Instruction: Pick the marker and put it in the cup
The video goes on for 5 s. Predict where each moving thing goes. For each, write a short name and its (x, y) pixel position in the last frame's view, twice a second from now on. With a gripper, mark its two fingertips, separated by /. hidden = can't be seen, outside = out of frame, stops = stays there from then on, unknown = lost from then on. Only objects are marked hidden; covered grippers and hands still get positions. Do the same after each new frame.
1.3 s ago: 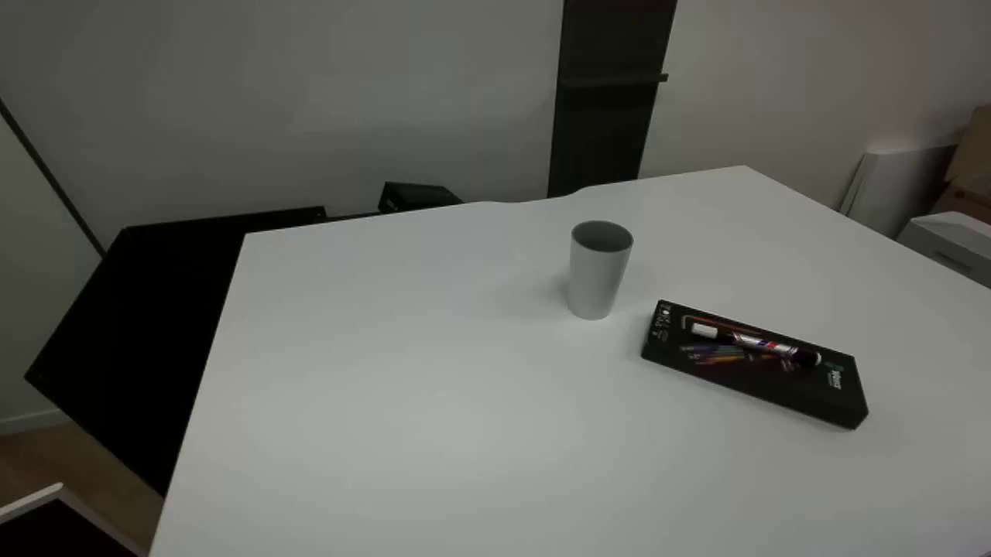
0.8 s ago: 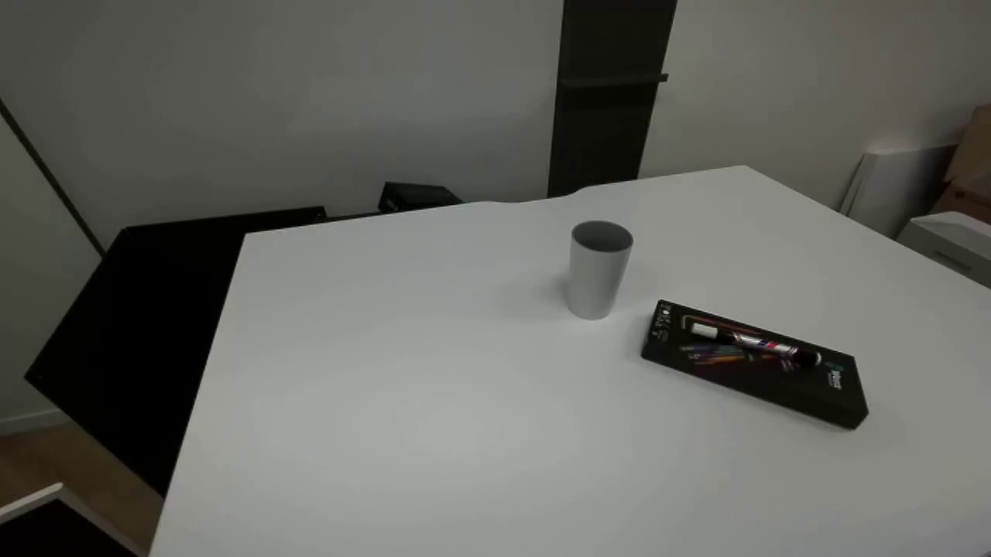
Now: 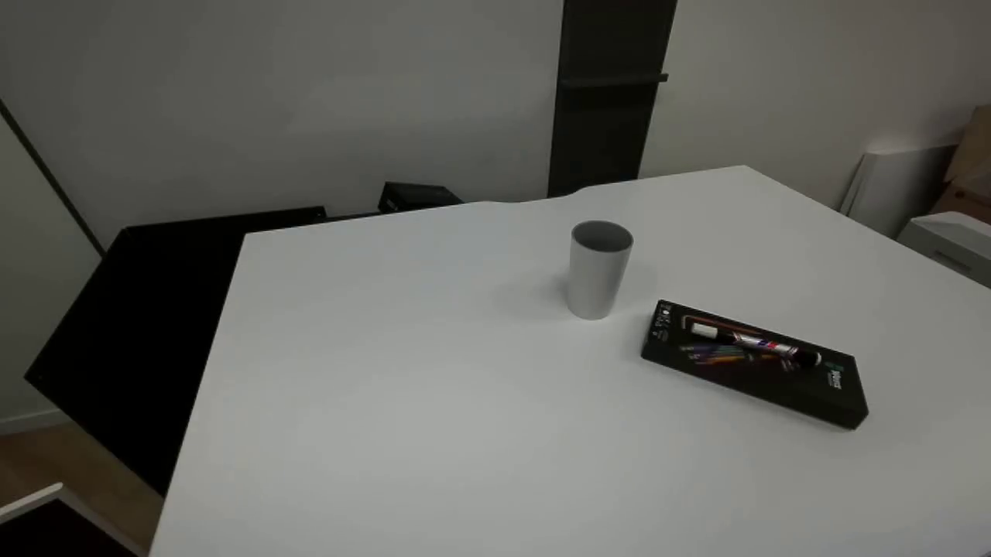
gripper: outside outside outside outside (935, 98)/outside (801, 198)/(844, 248) (743, 232)/(767, 275) (735, 257)/(749, 298) (718, 273)/(726, 315) (706, 285)/(710, 329) (710, 300)/(711, 345)

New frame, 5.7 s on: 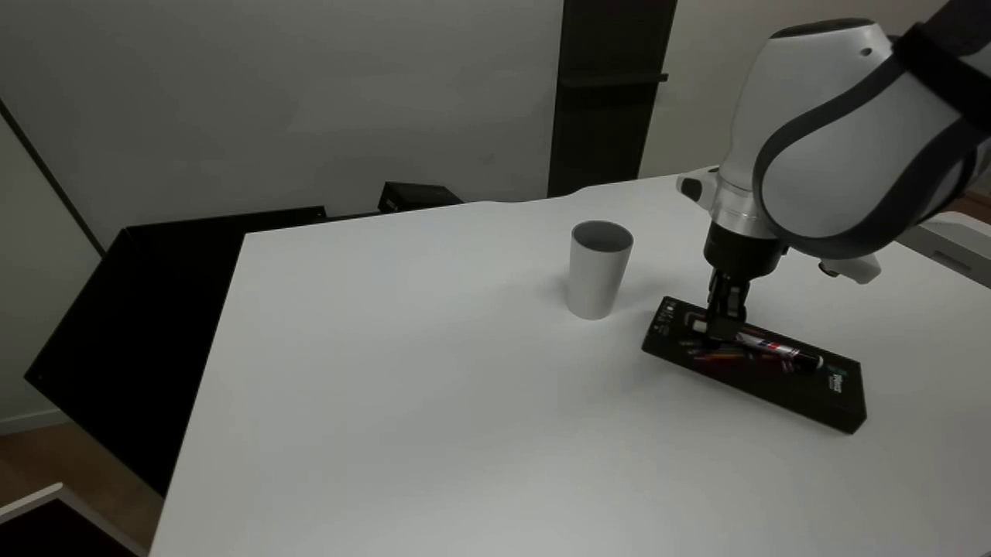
black and white marker: (756, 344) (756, 341) (749, 255) (724, 154) (677, 90) (662, 95) (636, 133) (593, 149) (578, 174) (574, 199) (578, 217)
gripper: (711, 323)/(711, 345) (711, 325)/(711, 338) (701, 247)/(704, 259) (687, 134)/(693, 144) (649, 61)/(654, 70) (642, 61)/(651, 65) (617, 99)/(628, 103) (571, 115)/(580, 120) (554, 148)/(562, 153) (553, 170)/(561, 176) (562, 190)/(570, 196)

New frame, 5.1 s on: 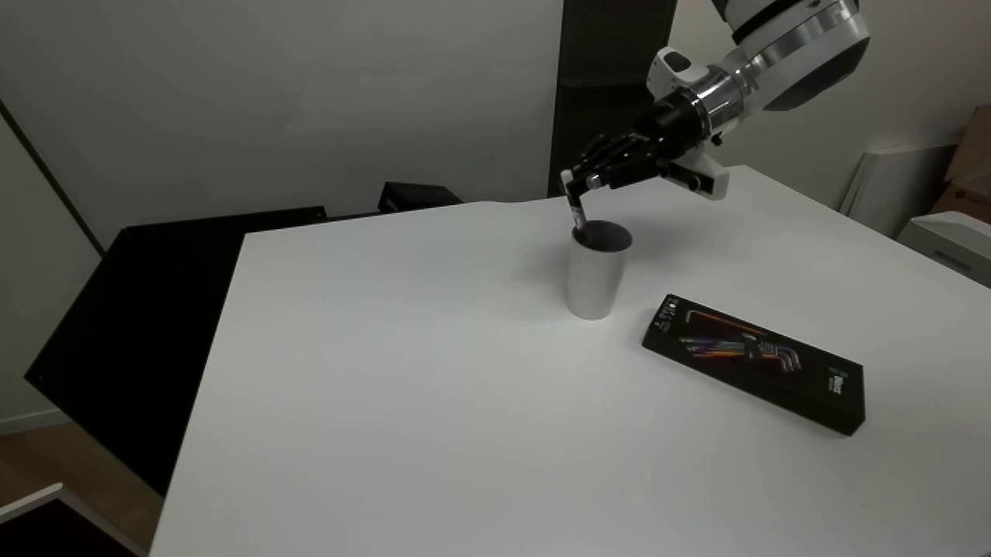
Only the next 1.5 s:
black and white marker: (579, 220) (590, 260) stops
gripper: (562, 189)/(571, 196) (559, 165)/(583, 181) (572, 119)/(608, 145) (643, 91)/(711, 113)

